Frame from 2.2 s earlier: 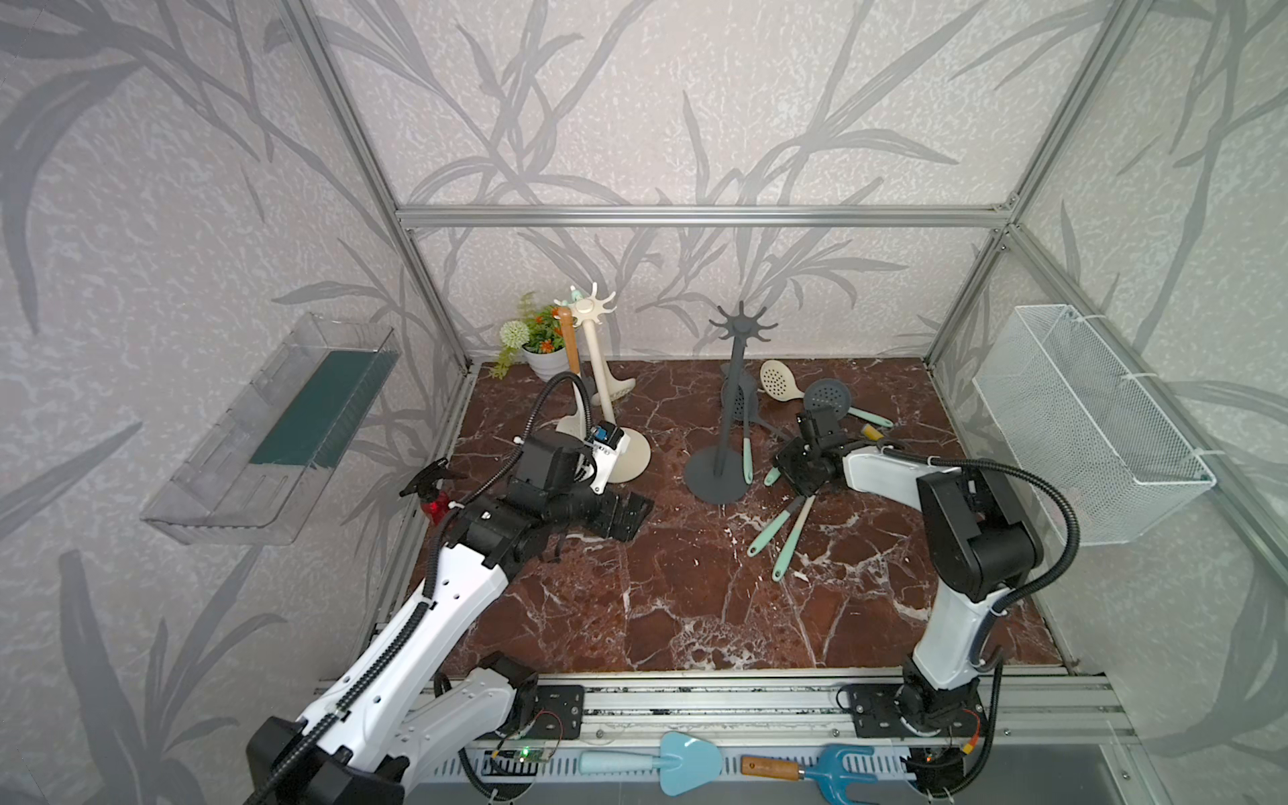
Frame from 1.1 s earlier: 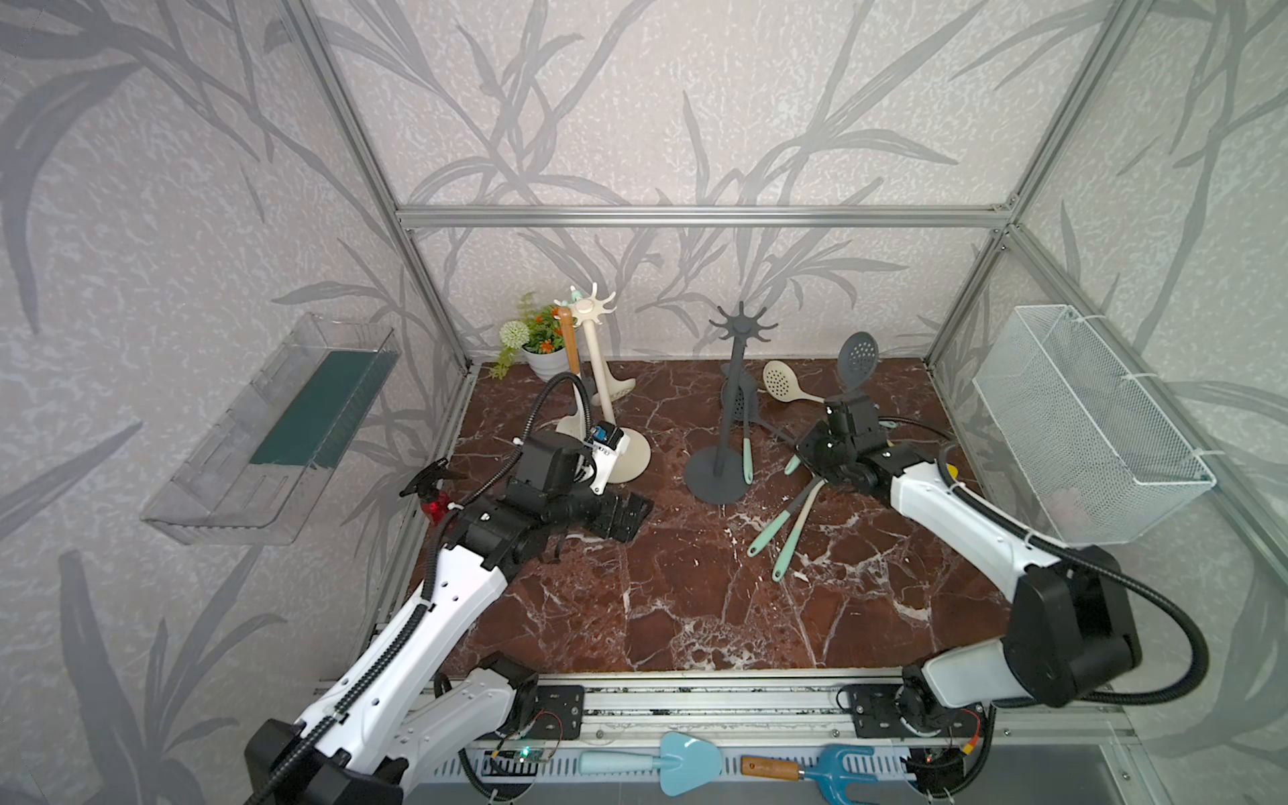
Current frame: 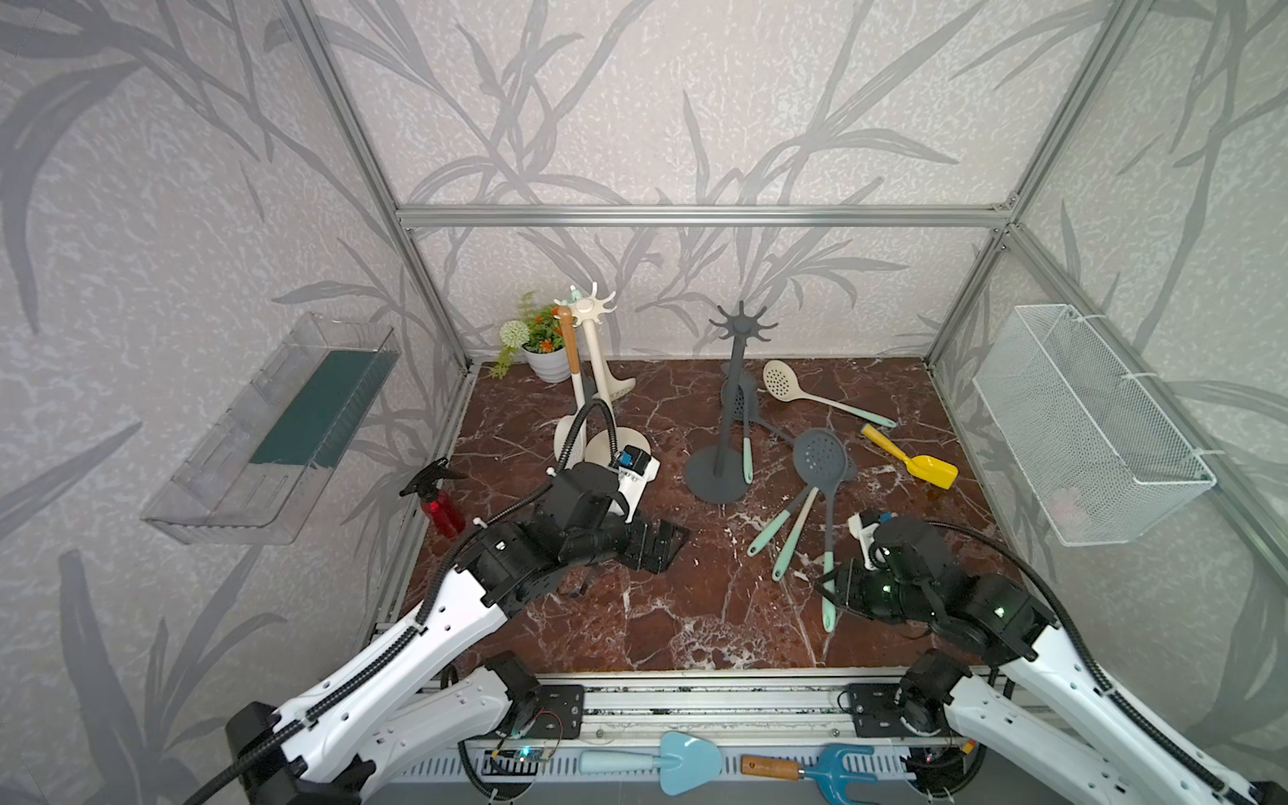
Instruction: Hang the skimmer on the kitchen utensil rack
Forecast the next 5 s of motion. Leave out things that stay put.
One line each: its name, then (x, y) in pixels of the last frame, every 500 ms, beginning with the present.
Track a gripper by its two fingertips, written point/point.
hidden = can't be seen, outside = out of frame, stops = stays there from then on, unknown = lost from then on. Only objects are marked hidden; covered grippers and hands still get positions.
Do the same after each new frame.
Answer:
gray skimmer with mint handle: (823, 511) (757, 551) (729, 533) (716, 523) (708, 521) (697, 523) (693, 523) (688, 518) (683, 512) stops
robot's left gripper: (647, 515)/(691, 535) (613, 522)/(658, 548) (630, 512)/(662, 558) (666, 483)/(684, 539) (683, 467)/(697, 515) (675, 459)/(694, 499) (671, 461)/(692, 497) (679, 461)/(697, 506) (679, 482)/(689, 531) (684, 486)/(689, 518) (687, 502)/(687, 514)
robot's right gripper: (815, 586)/(819, 588) (779, 615)/(784, 614) (763, 582)/(767, 579) (764, 575)/(768, 570) (759, 571)/(762, 566) (755, 565)/(758, 560) (757, 555)/(759, 550) (737, 548)/(740, 543) stops

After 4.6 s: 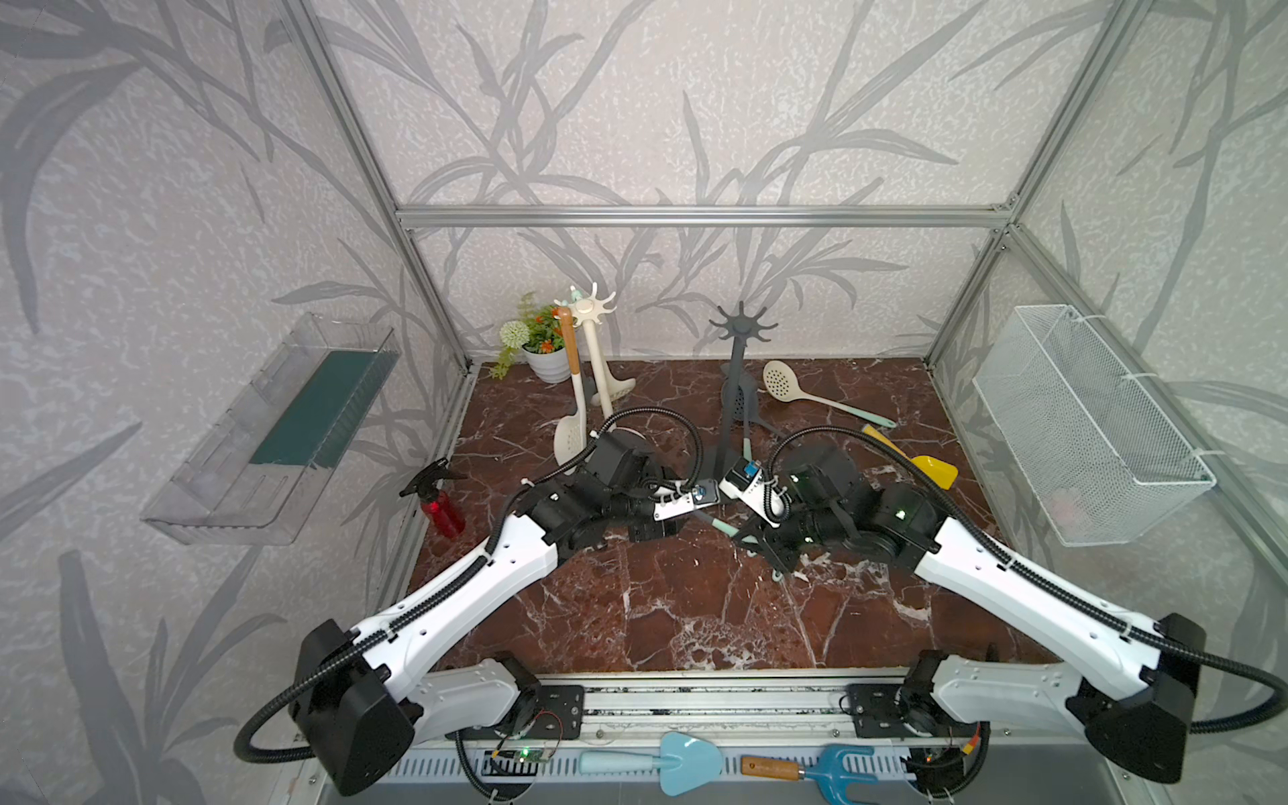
gray skimmer with mint handle: (678, 505) (680, 505) (662, 500) (644, 496) (626, 491) (629, 492) (629, 493) (626, 490) (624, 487) stops
robot's left gripper: (687, 487)/(691, 518) (686, 510)/(685, 518) (687, 507)/(687, 508) (667, 487)/(667, 488) (641, 476)/(641, 477) (644, 480)/(645, 480) (643, 482)/(644, 482) (638, 475)/(639, 475) (637, 472)/(637, 473) (637, 472)/(637, 473) (623, 464)/(639, 481)
robot's right gripper: (734, 540)/(737, 536) (731, 539)/(734, 535) (750, 496)/(763, 485) (783, 454)/(800, 443) (718, 474)/(730, 458) (658, 461)/(666, 446) (628, 451)/(633, 441) (631, 461)/(637, 446) (620, 460)/(625, 446) (609, 446)/(611, 439) (610, 437)/(611, 435)

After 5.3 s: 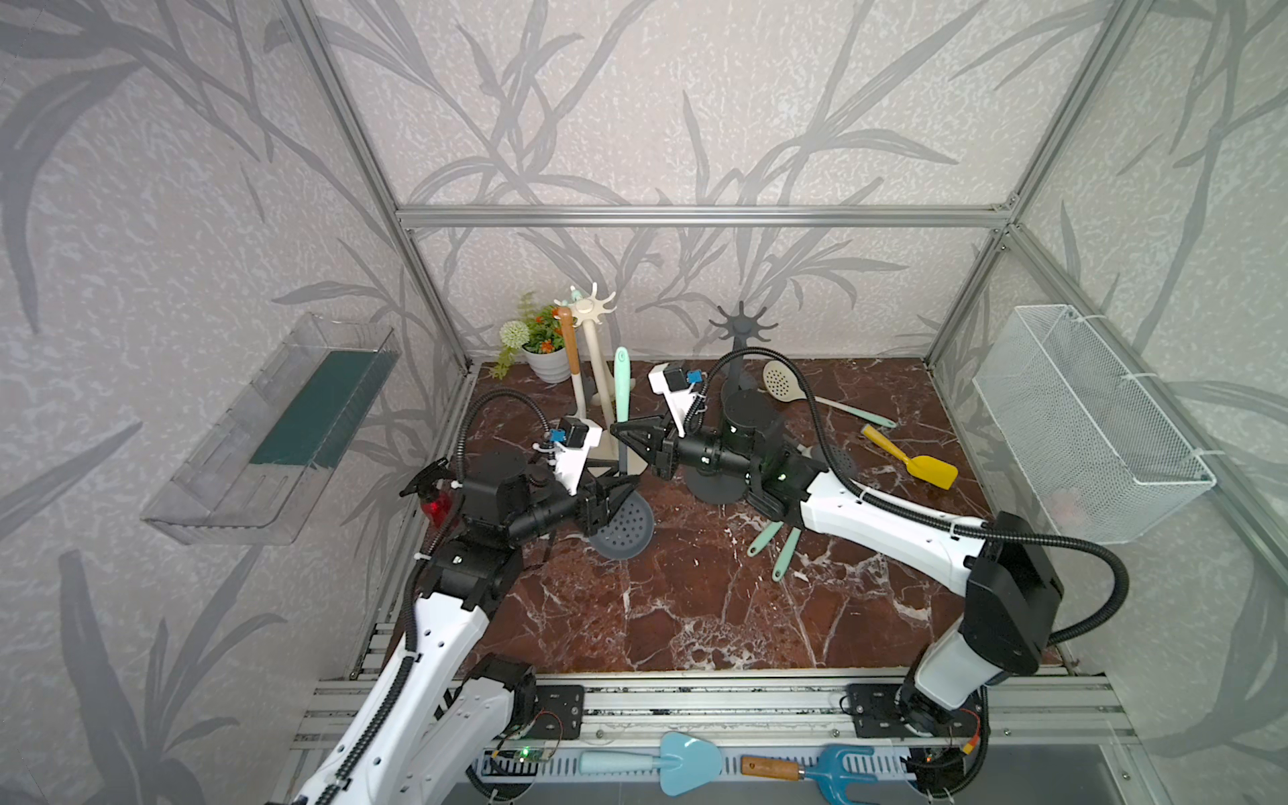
gray skimmer with mint handle: (622, 471) (620, 477) (622, 479) (615, 473) (604, 460) (588, 439) (590, 433) (600, 450) (612, 461) stops
robot's left gripper: (625, 467)/(640, 480) (630, 462)/(636, 465) (633, 464)/(638, 466) (633, 462)/(636, 463) (612, 446)/(615, 447) (602, 430)/(604, 431) (598, 425)/(599, 426) (612, 444)/(613, 445) (626, 459)/(626, 460) (621, 449)/(624, 453) (536, 427)/(574, 434)
robot's right gripper: (613, 431)/(614, 428) (618, 434)/(620, 432) (619, 435)/(621, 433) (620, 433)/(626, 429) (661, 423)/(677, 411) (667, 440)/(682, 427) (667, 442)/(681, 429) (645, 440)/(656, 423) (610, 434)/(616, 420) (599, 431)/(600, 429) (604, 429)/(605, 427)

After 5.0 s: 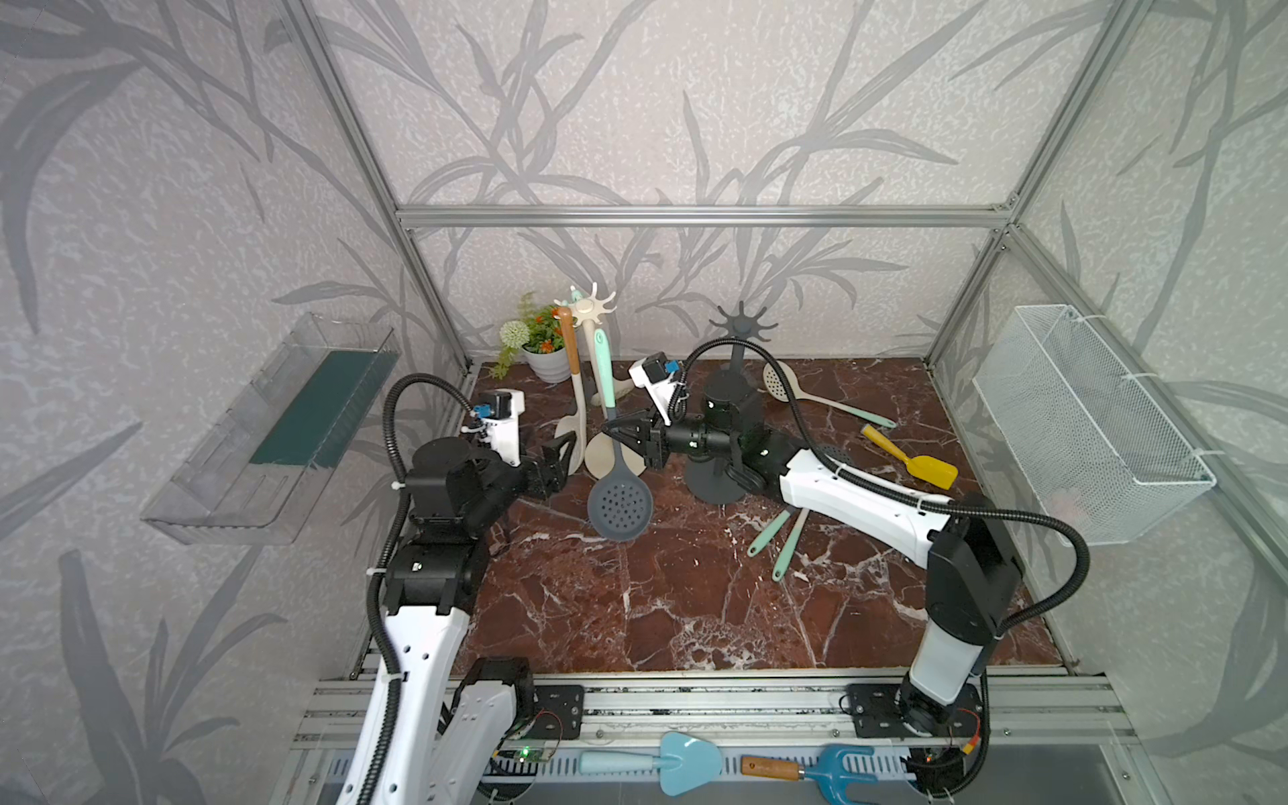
gray skimmer with mint handle: (614, 453) (584, 449) (582, 445) (579, 443) (578, 443) (582, 447) (584, 447) (584, 447) (584, 440) stops
robot's left gripper: (537, 427)/(575, 434) (466, 447)/(518, 434) (470, 448)/(522, 435) (475, 446)/(526, 434) (475, 445)/(526, 433) (476, 444)/(527, 432) (478, 443)/(528, 431) (479, 443)/(529, 431) (484, 442)/(534, 431) stops
robot's right gripper: (604, 429)/(605, 427) (575, 422)/(577, 421) (574, 420)/(576, 419) (572, 416)/(574, 415) (572, 415)/(574, 414) (576, 420)/(577, 419) (576, 420)/(578, 419) (576, 420)/(578, 419) (577, 416)/(579, 414) (578, 405)/(579, 403) (575, 404)/(577, 402)

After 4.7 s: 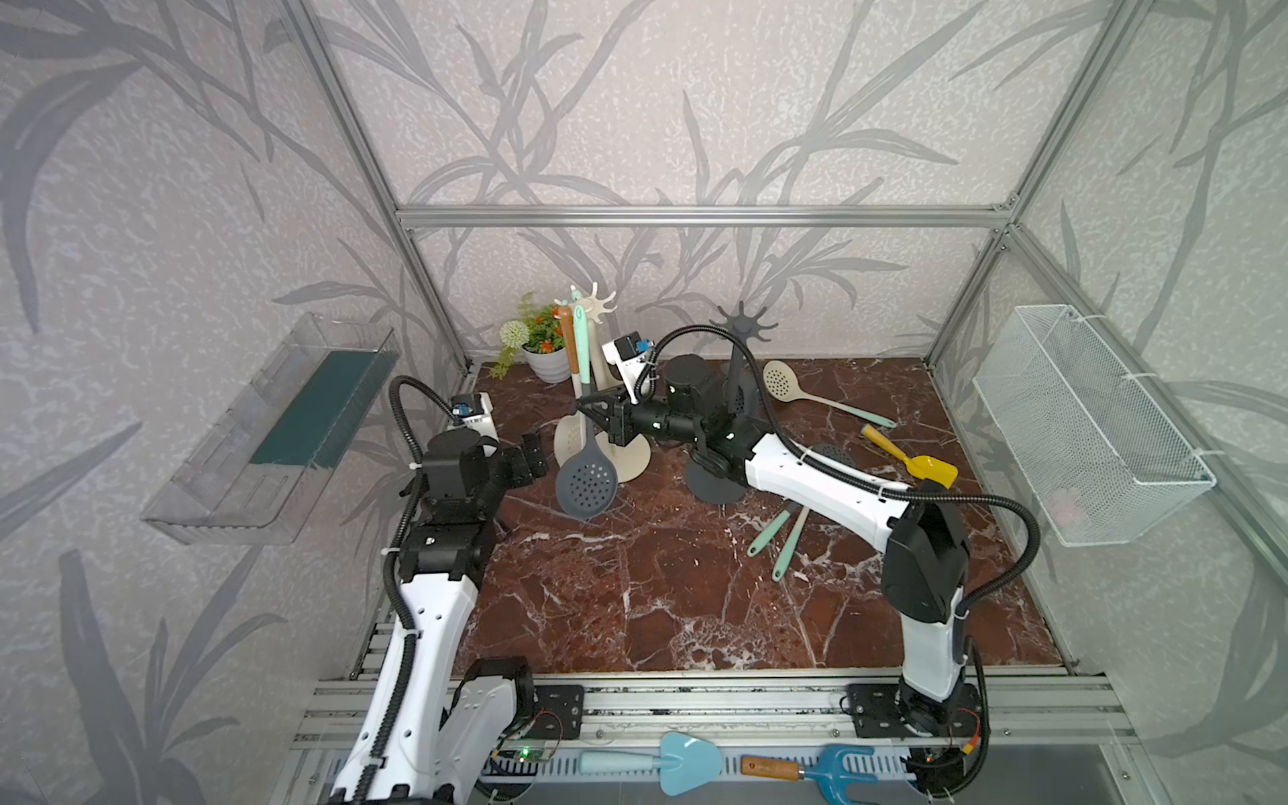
gray skimmer with mint handle: (586, 431) (580, 435) (580, 439) (581, 444) (582, 447) (582, 450) (583, 454) (572, 447) (556, 436) stops
robot's right gripper: (578, 404)/(580, 402) (574, 408)/(575, 407) (573, 407)/(575, 407) (574, 413)/(576, 412) (576, 421)/(578, 420) (575, 426)/(576, 425) (574, 429)/(576, 428) (556, 416)/(558, 414) (552, 406)/(554, 405) (553, 412)/(555, 411) (554, 418)/(556, 417)

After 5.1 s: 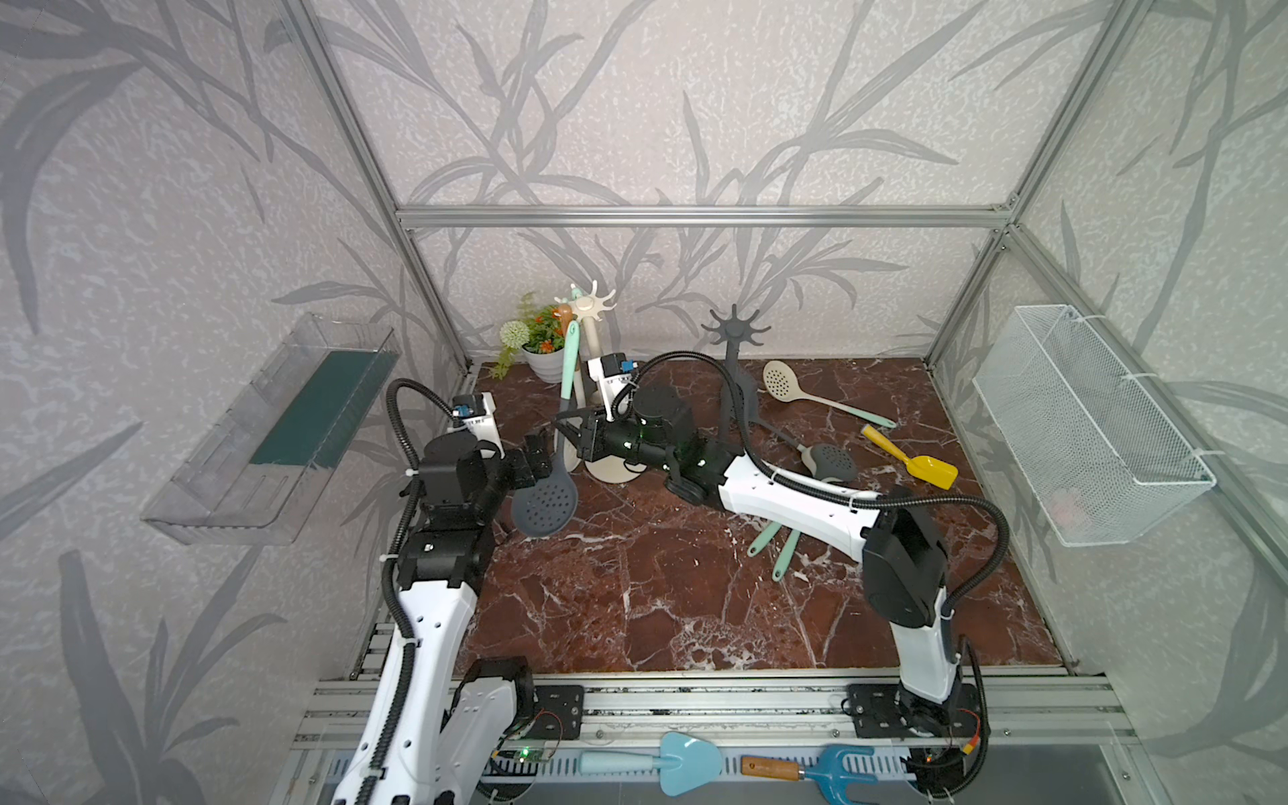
gray skimmer with mint handle: (553, 445) (555, 448) (553, 458) (561, 444) (559, 438) (556, 437) (553, 435) (559, 430) (577, 420) (588, 415) (590, 415)
robot's left gripper: (496, 437)/(545, 429) (496, 437)/(545, 429) (496, 437)/(545, 429) (496, 437)/(545, 429) (497, 437)/(545, 429) (497, 437)/(545, 429) (497, 437)/(546, 429) (497, 437)/(546, 429) (497, 439)/(546, 431) (504, 439)/(552, 433) (575, 457)/(621, 466)
robot's right gripper: (554, 418)/(556, 418) (556, 420)/(558, 419) (549, 434)/(551, 433) (559, 416)/(561, 415) (562, 408)/(564, 407) (557, 407)/(559, 407) (558, 406)/(559, 407) (567, 406)/(580, 409) (578, 428)/(599, 427) (629, 503)/(650, 490) (789, 509)/(809, 514)

